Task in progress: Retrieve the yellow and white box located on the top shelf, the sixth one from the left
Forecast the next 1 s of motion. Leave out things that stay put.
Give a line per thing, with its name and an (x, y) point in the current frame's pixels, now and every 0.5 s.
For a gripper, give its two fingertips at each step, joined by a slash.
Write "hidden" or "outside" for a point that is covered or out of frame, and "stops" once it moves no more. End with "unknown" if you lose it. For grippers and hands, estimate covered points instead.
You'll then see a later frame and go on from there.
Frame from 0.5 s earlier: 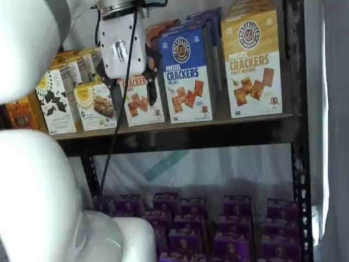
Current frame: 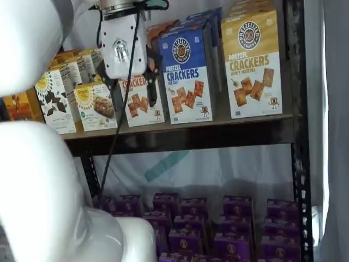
white gripper with black fingers: (118, 111)/(153, 105) (141, 105)/(176, 97) (169, 93)/(204, 83)

